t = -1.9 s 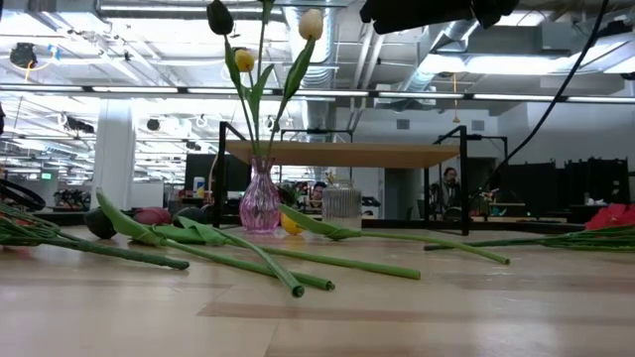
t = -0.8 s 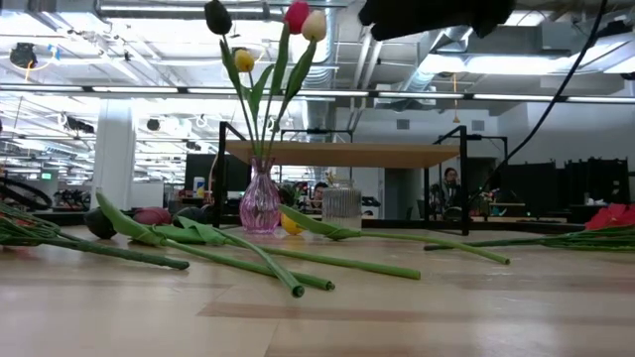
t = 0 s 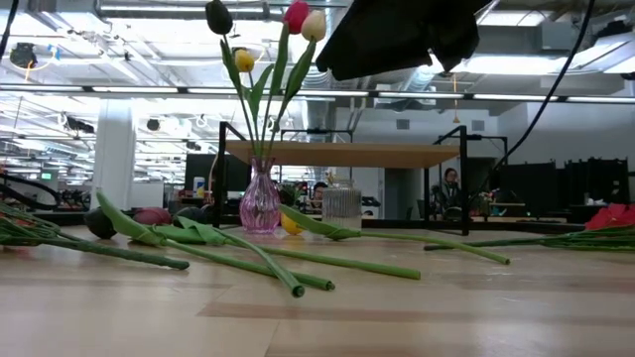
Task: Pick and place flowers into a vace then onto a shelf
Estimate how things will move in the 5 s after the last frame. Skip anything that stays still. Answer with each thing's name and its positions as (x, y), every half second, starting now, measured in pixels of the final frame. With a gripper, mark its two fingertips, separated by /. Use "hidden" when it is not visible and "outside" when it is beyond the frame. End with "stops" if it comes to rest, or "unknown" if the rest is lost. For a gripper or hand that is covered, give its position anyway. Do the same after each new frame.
robot's right gripper: (323, 66)/(336, 74) (309, 40)/(322, 54) (300, 28)/(313, 42) (289, 64)/(301, 78) (275, 1)/(289, 21) outside outside/(161, 21) (151, 44)/(169, 67) (158, 65)/(174, 85) (67, 103)/(95, 114) (94, 165)/(117, 168)

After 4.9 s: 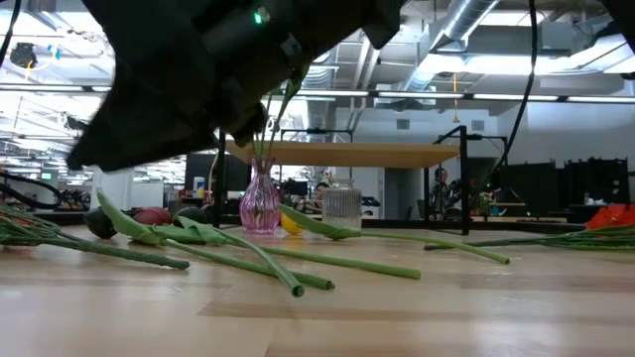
red flower bouquet: (45, 235) (45, 235) (45, 235) (45, 235) (45, 235) (36, 237) (27, 232) (35, 228) (53, 227) (71, 226) (84, 228)
black tulip: (196, 246) (196, 246) (196, 246) (196, 246) (196, 246) (196, 246) (196, 246) (199, 246) (204, 245) (209, 244) (210, 244)
robot's right gripper: (86, 157)/(110, 161) (111, 183)/(133, 185) (134, 197)/(154, 195) (119, 186)/(141, 186) (107, 177)/(131, 178) (51, 243)/(83, 242) (56, 249)/(86, 253) (77, 257)/(89, 258) (103, 260)/(104, 260) (165, 218)/(165, 218) (182, 223)/(182, 223)

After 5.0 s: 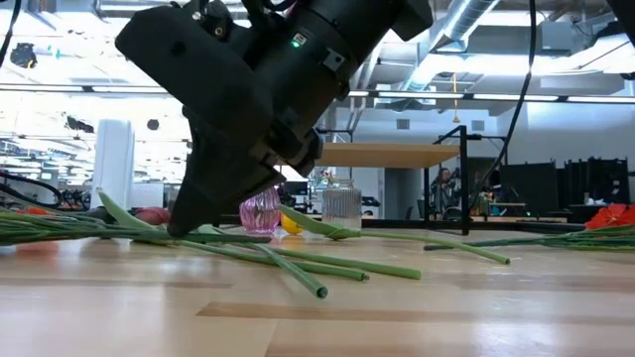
red flower bouquet: (84, 228) (84, 227) (90, 231) (91, 232) (86, 237) (84, 238) (82, 207) (79, 169) (149, 101) (193, 28) (174, 3)
dark pink tulip: (231, 243) (231, 243) (231, 243) (231, 243) (231, 243) (232, 243) (239, 243) (248, 242) stops
robot's right gripper: (182, 223)/(182, 223) (193, 216)/(193, 216) (200, 135)/(200, 135) (158, 130)/(169, 135) (143, 252)/(162, 248) (151, 260)/(160, 260) (163, 258)/(164, 258) (189, 159)/(189, 159) (266, 89)/(266, 89) (312, 17)/(312, 17) outside

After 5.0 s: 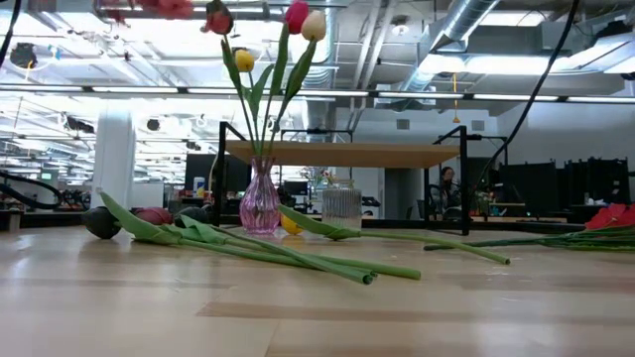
red flower bouquet: (174, 3) (193, 1) hidden hidden hidden hidden hidden hidden hidden hidden hidden

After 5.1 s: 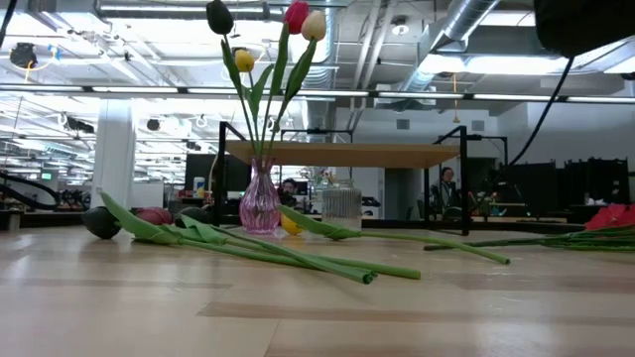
red flower bouquet: hidden hidden hidden hidden hidden hidden hidden hidden (217, 5) (218, 11) (219, 25)
robot's left gripper: outside outside outside outside outside outside outside outside outside outside (226, 21)/(226, 21)

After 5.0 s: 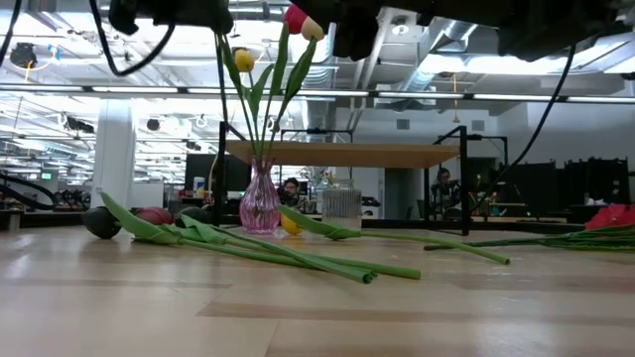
red flower bouquet: (219, 25) (236, 25) (247, 25) (254, 34) (259, 42) (261, 47) (263, 51) (264, 56) (267, 69) (268, 76) (268, 77)
robot's left gripper: (226, 21)/(226, 21) (242, 22)/(242, 22) (252, 23)/(252, 23) (257, 42)/(257, 42) (261, 62)/(262, 62) (265, 62)/(268, 61) (263, 63)/(270, 60) (261, 67)/(274, 63) (260, 66)/(276, 61) (247, 66)/(261, 60) (214, 66)/(223, 58)
robot's right gripper: outside outside (324, 11)/(274, 42) (316, 4)/(270, 35) (316, 1)/(269, 33) (316, 1)/(269, 33) (316, 1)/(269, 33) (316, 1)/(269, 33) (316, 3)/(270, 34) (319, 14)/(272, 44) (319, 14)/(272, 44)

